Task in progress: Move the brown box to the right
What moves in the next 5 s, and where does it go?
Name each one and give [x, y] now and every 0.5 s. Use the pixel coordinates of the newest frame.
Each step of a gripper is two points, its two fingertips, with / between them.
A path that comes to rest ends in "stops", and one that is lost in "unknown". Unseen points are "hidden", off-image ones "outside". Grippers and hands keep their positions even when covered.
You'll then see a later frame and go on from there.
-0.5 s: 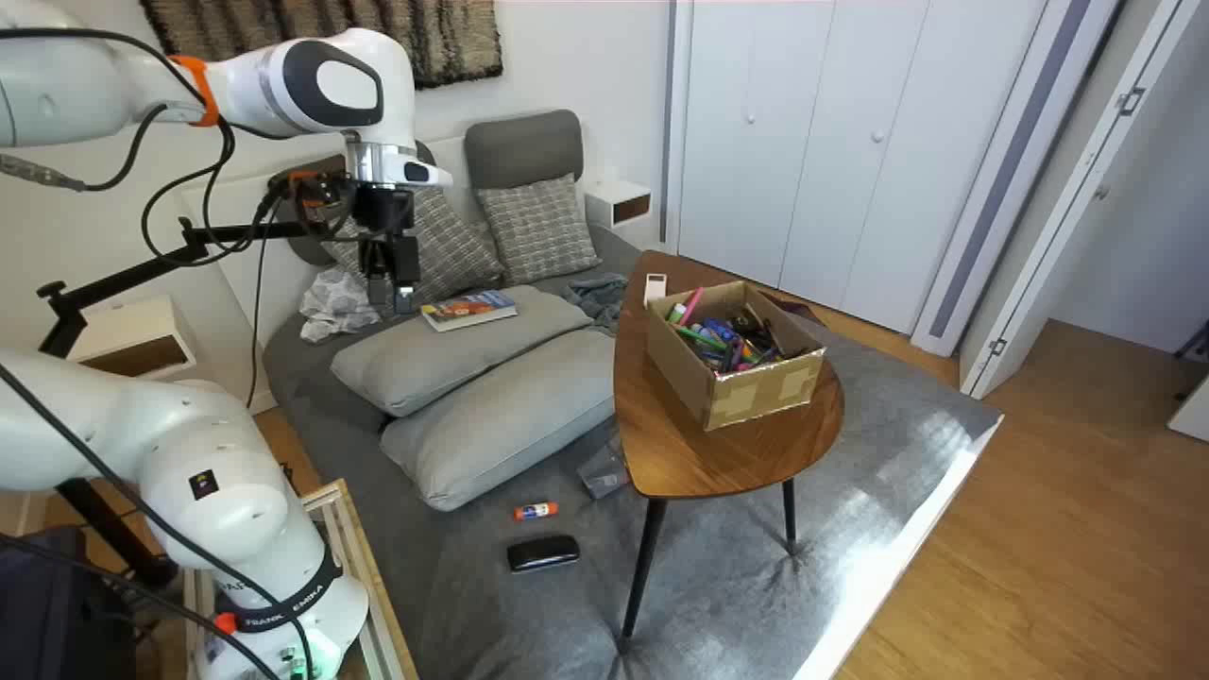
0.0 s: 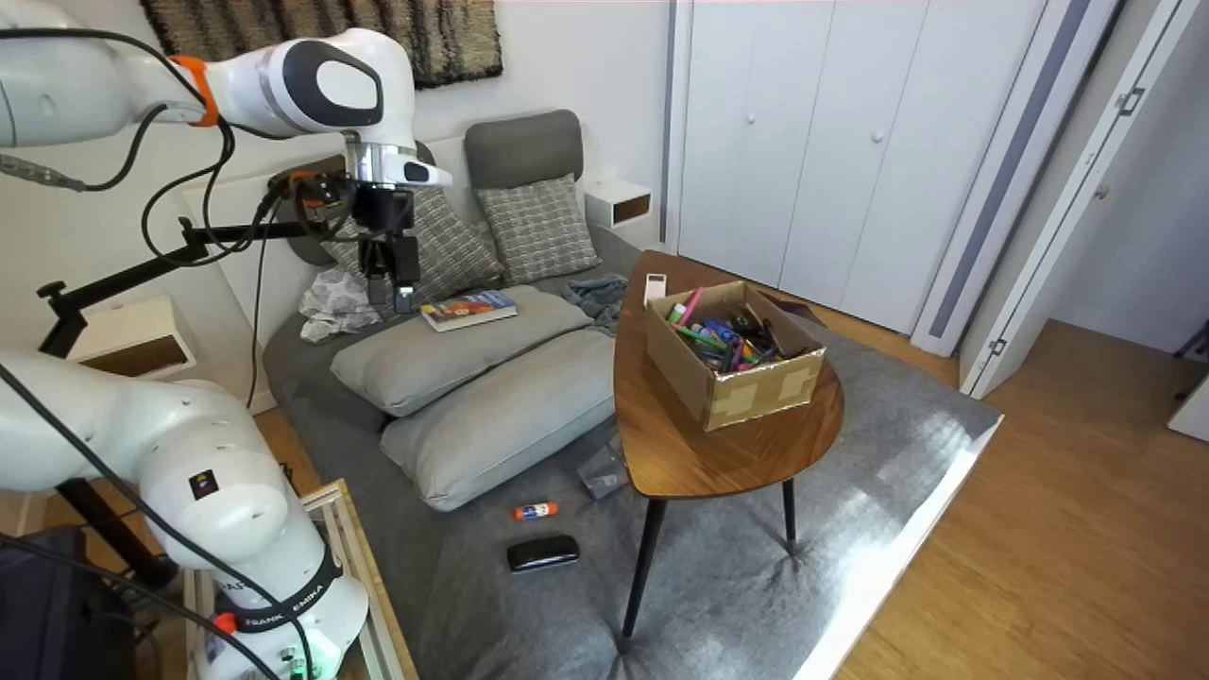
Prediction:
gripper: [404, 312]/[382, 304] [407, 313]/[386, 304] [460, 323]/[451, 302] [534, 310]/[540, 286] [569, 309]/[586, 282] [572, 310]/[596, 285] [604, 328]/[642, 308] [632, 346]/[682, 331] [647, 367]/[703, 359] [655, 378]/[711, 373] [680, 384]/[709, 381]

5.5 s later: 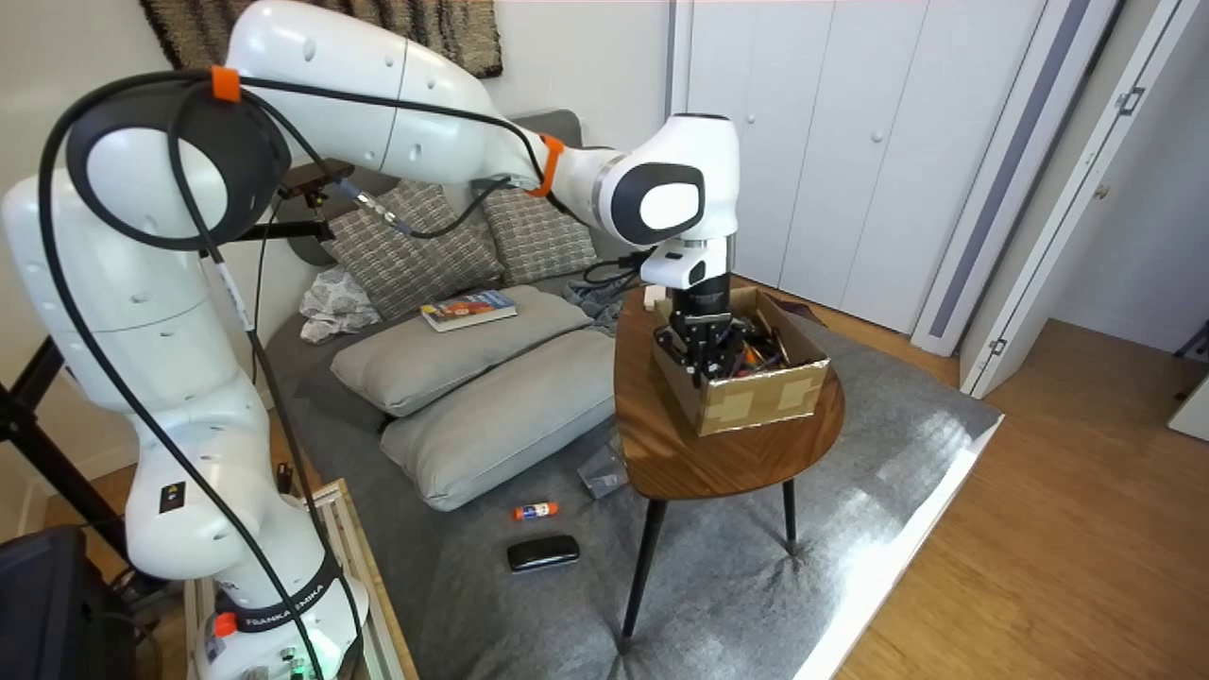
brown cardboard box of pens: [739, 361] [738, 362] [725, 376] [707, 387] [703, 398] stops
gripper: [700, 386]/[705, 386] [699, 389]/[703, 389] [679, 406]/[684, 406] [647, 417]/[652, 417] [641, 424]/[645, 425] [645, 438]/[650, 439] [634, 431]/[661, 436] [627, 396]/[691, 401] [648, 366]/[716, 347] [684, 357]/[735, 321] [709, 347]/[744, 305]

